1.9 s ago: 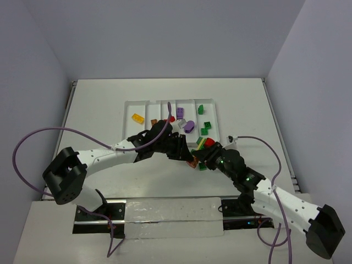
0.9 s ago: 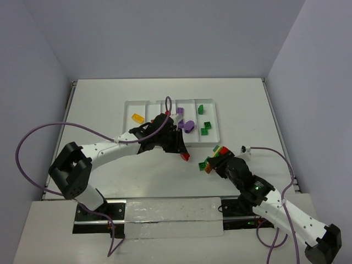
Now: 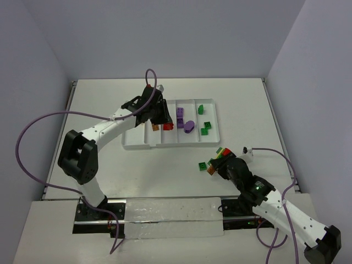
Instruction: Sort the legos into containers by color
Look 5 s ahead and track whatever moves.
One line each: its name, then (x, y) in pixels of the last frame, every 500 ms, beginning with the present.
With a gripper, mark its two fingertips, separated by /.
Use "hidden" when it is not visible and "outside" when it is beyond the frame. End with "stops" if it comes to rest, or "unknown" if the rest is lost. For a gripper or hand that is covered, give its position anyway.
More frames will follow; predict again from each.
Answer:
red sloped lego: (168, 126) (168, 127) (169, 131) (170, 135) stops
red rounded lego: (227, 152) (227, 152) (227, 152) (227, 152) hidden hidden hidden hidden hidden (217, 149) (217, 149)
brown flat lego: (212, 169) (212, 169) (213, 169) (213, 169) (213, 168) (212, 168) (212, 167) (219, 168) stops
robot's left gripper: (167, 122)/(172, 121) (167, 123)/(171, 122) (161, 125)/(176, 122) (156, 114)/(171, 111) (156, 120)/(171, 116) (155, 122)/(170, 119) (154, 122)/(169, 119) (153, 123)/(168, 120) (153, 124)/(168, 121) stops
robot's right gripper: (212, 161)/(216, 165) (212, 161)/(216, 165) (212, 161)/(216, 165) (213, 161)/(218, 166) (211, 157)/(220, 164) (203, 151)/(213, 155) (200, 154)/(211, 159) (202, 156)/(213, 160) (197, 163)/(210, 165) (196, 163)/(202, 163) (199, 138)/(206, 139)

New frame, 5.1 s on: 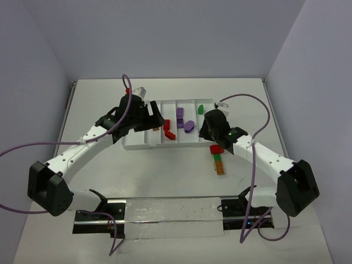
red rounded lego: (217, 149) (217, 149) (217, 149) (217, 149) (217, 149) (216, 148) hidden (219, 156) hidden hidden (210, 151)
brown flat lego: (219, 168) (219, 168) (219, 168) (219, 168) (219, 168) (212, 167) hidden (201, 159) (199, 153) (197, 150) (194, 150)
long yellow lego plate: (215, 161) (215, 161) (215, 161) (215, 161) (215, 161) hidden hidden (210, 160) (207, 157) (205, 155) (201, 155)
green rectangular lego: (217, 157) (217, 157) (217, 157) (217, 157) (217, 157) hidden hidden (212, 157) (211, 154) (209, 152) (205, 152)
small green square lego: (215, 166) (215, 166) (215, 166) (215, 166) (215, 166) hidden hidden (204, 162) (201, 158) (199, 155) (195, 155)
robot's left gripper: (150, 125)/(165, 122) (147, 125)/(162, 122) (146, 125)/(161, 122) (149, 127)/(164, 123) (150, 127)/(165, 123) (151, 127)/(165, 123) (149, 127)/(164, 123) (149, 127)/(164, 123) (149, 128)/(164, 124) (153, 137)/(167, 133) (175, 151)/(185, 148)
robot's right gripper: (201, 132)/(208, 133) (193, 122)/(207, 125) (202, 122)/(217, 126) (215, 143)/(231, 148) (213, 153)/(228, 161) (197, 165)/(213, 169) (190, 153)/(207, 155) (210, 148)/(229, 152) (211, 152)/(222, 154) (213, 150)/(220, 151) (209, 149)/(216, 151)

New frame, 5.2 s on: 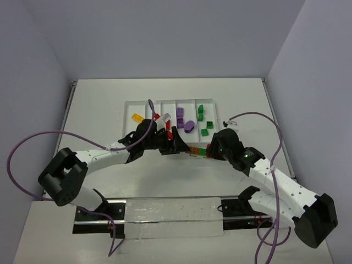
red rounded lego: (210, 151) (208, 150) (207, 150) (205, 150) (205, 150) (205, 150) (204, 147) (196, 141) (171, 127) (167, 118) (169, 117)
brown flat lego: (193, 150) (191, 150) (189, 150) (188, 151) (187, 151) (186, 151) (181, 152) (173, 156) hidden hidden hidden
long yellow lego plate: (200, 155) (197, 155) (196, 155) (195, 155) (194, 155) (193, 154) (188, 156) (175, 160) (155, 163) (151, 165) (151, 164)
green rectangular lego: (204, 152) (202, 151) (201, 151) (200, 151) (199, 152) (199, 151) (193, 152) (180, 157) (159, 160) (155, 161) (156, 161)
small green square lego: (205, 156) (203, 156) (201, 156) (200, 156) (199, 156) (198, 155) (197, 155) hidden hidden hidden hidden
robot's left gripper: (180, 151)/(190, 149) (181, 152)/(191, 150) (186, 155)/(194, 153) (189, 154)/(195, 152) (190, 153)/(195, 151) (190, 153)/(194, 151) (181, 153)/(187, 151) (167, 159)/(173, 158) (148, 163)/(155, 161) (145, 164)/(151, 162) (145, 164)/(152, 162)
robot's right gripper: (208, 150)/(215, 152) (206, 149)/(213, 151) (205, 149)/(212, 150) (203, 150)/(209, 151) (202, 150)/(209, 151) (203, 150)/(210, 151) (203, 147)/(209, 148) (196, 139)/(203, 139) (167, 125)/(173, 125) (162, 116)/(169, 116) (161, 116)/(175, 117)

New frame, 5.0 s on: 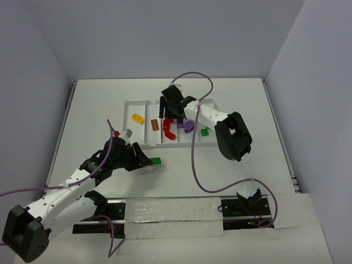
brown flat lego: hidden hidden (158, 158) (170, 162) (177, 172) (178, 173) stops
long yellow lego plate: (151, 164) (156, 163) (165, 162) (177, 164) (186, 166) (186, 166) (186, 166) (185, 165) (181, 163) stops
green rectangular lego: (156, 161) (160, 159) (169, 159) (182, 162) (191, 168) (191, 168) (191, 168) (189, 166) (185, 163) (185, 164) hidden
small green square lego: hidden hidden hidden hidden (192, 161) (192, 162) (192, 162) (192, 162) hidden hidden (178, 156)
robot's left gripper: (145, 164)/(152, 162) (148, 163)/(155, 161) (158, 161)/(164, 159) (171, 164)/(177, 163) (168, 153)/(179, 154) (165, 153)/(175, 154) (165, 155)/(176, 156) (165, 156)/(175, 157) (163, 159)/(173, 160) stops
robot's right gripper: (162, 116)/(174, 117) (166, 114)/(181, 114) (188, 153)/(200, 152) (194, 152)/(207, 152) (196, 154)/(210, 154) (195, 152)/(208, 154) (191, 161)/(202, 168) (186, 164)/(196, 170) (178, 154)/(187, 158) (180, 161)/(190, 165) (178, 162)/(183, 164)

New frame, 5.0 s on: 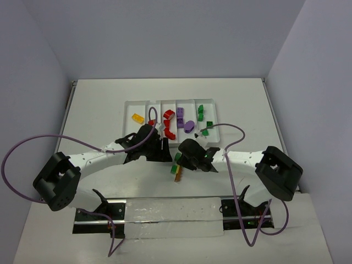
brown flat lego: (178, 175) (183, 171) (186, 171) (184, 171) (185, 172) (197, 174) (201, 174) (202, 172) (199, 170) (196, 169) (199, 168)
long yellow lego plate: (179, 164) (183, 158) (186, 158) (185, 159) (185, 159) (198, 162) (202, 162) (203, 160) (199, 157) (196, 156) (200, 155)
small green square lego: (178, 157) (180, 150) (182, 150) (181, 151) (181, 151) (178, 154) (176, 161) (174, 164) stops
small green square lego: (174, 169) (178, 165) (181, 165) (179, 165) (180, 166) (193, 168) (197, 168) (197, 166) (194, 163) (191, 162) (190, 161)
robot's left gripper: (162, 159)/(172, 160) (164, 155)/(175, 153) (173, 152)/(180, 149) (177, 152)/(183, 150) (180, 153)/(183, 151) (176, 156)/(180, 154) (168, 163)/(178, 162) (171, 157)/(181, 156) (182, 160)/(190, 160) (187, 162)/(194, 162) (191, 163)/(194, 163)
robot's right gripper: (178, 162)/(183, 164) (182, 156)/(187, 157) (184, 157)/(188, 157) (182, 157)/(187, 157) (182, 157)/(187, 157) (198, 161)/(202, 162) (203, 160)/(207, 162) (202, 158)/(207, 160) (198, 154)/(202, 156) (195, 154)/(199, 155) (194, 154)/(198, 155)

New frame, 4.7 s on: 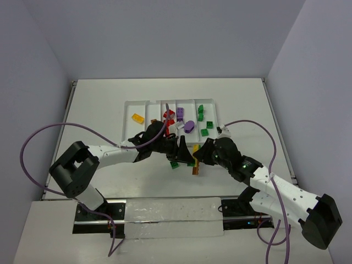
brown flat lego: (196, 169) (201, 167) (206, 166) (210, 168) (215, 170) stops
long yellow lego plate: (196, 156) (202, 154) (207, 153) (213, 155) (218, 157) (221, 158) (220, 157) stops
small green square lego: (191, 163) (189, 161) (189, 156) (197, 141) (204, 125) (208, 116) stops
robot's left gripper: (189, 161)/(195, 161) (191, 163)/(194, 163) (186, 158)/(189, 157) (203, 125)/(207, 124) (205, 112)/(210, 111) (198, 114)/(209, 112) (177, 148)/(191, 148) (166, 163)/(182, 160) (169, 165)/(180, 163) (173, 160)/(178, 159) (197, 116)/(202, 115)
robot's right gripper: (194, 154)/(199, 155) (194, 154)/(198, 155) (208, 151)/(212, 153) (214, 154)/(218, 156) (220, 155)/(225, 158) (221, 156)/(225, 159) (219, 156)/(223, 158) stops

